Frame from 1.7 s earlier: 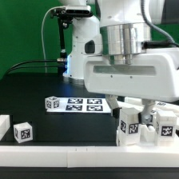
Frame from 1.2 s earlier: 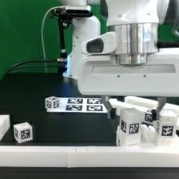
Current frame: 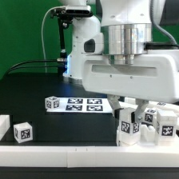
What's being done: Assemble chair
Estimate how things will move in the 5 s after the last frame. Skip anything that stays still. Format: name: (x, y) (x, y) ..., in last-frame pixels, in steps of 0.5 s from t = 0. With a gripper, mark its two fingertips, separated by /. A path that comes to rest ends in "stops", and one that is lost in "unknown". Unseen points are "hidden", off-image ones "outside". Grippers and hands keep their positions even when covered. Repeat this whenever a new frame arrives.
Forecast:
gripper: (122, 118)/(134, 121) (124, 118)/(127, 122) (120, 115)/(149, 122) (116, 118)/(152, 120) (125, 118)/(141, 120) (128, 117)/(137, 121) (135, 119)/(138, 124) (125, 118)/(148, 126) (115, 121)/(149, 124) (124, 122)/(142, 124) (126, 122)/(135, 126)

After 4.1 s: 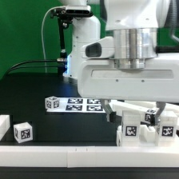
gripper: (116, 122)/(152, 124) (124, 123)/(139, 125) (129, 121)/(136, 126) (132, 122)/(133, 127) (134, 111)/(138, 120) (136, 105)/(141, 114) (129, 101)/(153, 106) (124, 104)/(155, 105) (108, 109)/(142, 107) (103, 120)/(137, 122) (109, 139)/(141, 140)

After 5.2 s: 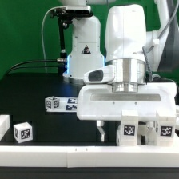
white chair leg: (129, 128) (130, 128) (130, 128) (119, 108) (124, 104) (119, 104) (122, 111) (122, 117) (120, 130) (115, 134) (119, 134)
white chair leg: (166, 129) (166, 129) (166, 129) (156, 109) (162, 105) (157, 106) (157, 109) (156, 115) (155, 131) (148, 137) (153, 137)
white chair seat: (143, 142) (144, 142) (144, 142) (135, 122) (142, 111) (135, 102) (133, 101) (132, 103) (132, 116) (131, 118) (134, 119)
gripper: (109, 143)/(141, 144) (114, 144)/(134, 145) (117, 144)/(120, 144) (110, 126)/(112, 126) (118, 113)/(119, 113) (110, 99)/(112, 99) (110, 98)/(112, 98) (109, 102)/(111, 102) (109, 111)/(110, 111) (107, 111)/(109, 112) (110, 112)/(112, 112)

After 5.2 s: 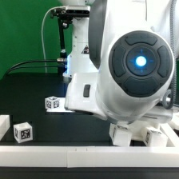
white chair leg: (121, 135) (124, 135) (127, 136) (119, 136) (114, 135) stops
white chair leg: (155, 137) (157, 138) (160, 139) (152, 140) (147, 140) stops
gripper: (113, 113)/(114, 114) (114, 115)/(116, 115) (118, 116)/(119, 116) (111, 116)/(124, 118) (100, 113)/(130, 117) (102, 89)/(136, 92) (120, 65)/(152, 67) (130, 69)/(161, 70) (134, 77)/(163, 79) (134, 80)/(157, 87) (141, 84)/(157, 91)

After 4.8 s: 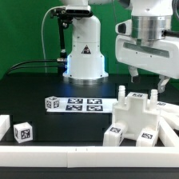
white chair backrest: (151, 112) (151, 112) (151, 112) (151, 112) (151, 112) (148, 113) (147, 113) (147, 113) (146, 113) (146, 113) (139, 105)
gripper: (138, 83)/(158, 90) (143, 93)/(149, 102) (153, 95)/(149, 104) (159, 96)/(156, 105) (152, 99)/(148, 108) (149, 102)/(145, 111) (152, 101)/(149, 110) (150, 95)/(149, 104) (143, 99)/(142, 108) (143, 103)/(143, 111) (143, 105)/(143, 109)

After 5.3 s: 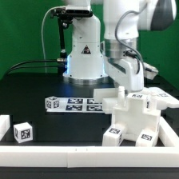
white chair leg: (114, 136) (114, 136) (114, 136) (116, 137) (115, 135) (115, 134) (116, 136) (117, 138) stops
white chair leg: (146, 142) (146, 142) (146, 142) (149, 143) (145, 144) (143, 144) (147, 144) (150, 144) stops
white chair seat: (136, 118) (136, 118) (136, 118) (139, 119) (141, 119) (142, 119) (140, 119) stops
white chair backrest: (135, 100) (124, 101) (103, 108) (97, 110) (89, 111) (84, 113) (88, 114) (85, 115) (79, 115) stops
gripper: (125, 96)/(128, 99) (112, 98)/(119, 101) (86, 106)/(96, 108) (77, 113)/(88, 113) (64, 119)/(76, 118) (64, 119)/(76, 118) (71, 120)/(83, 120) (64, 120)/(76, 121) (58, 118)/(70, 118) (53, 116)/(74, 117) (48, 109)/(74, 110)

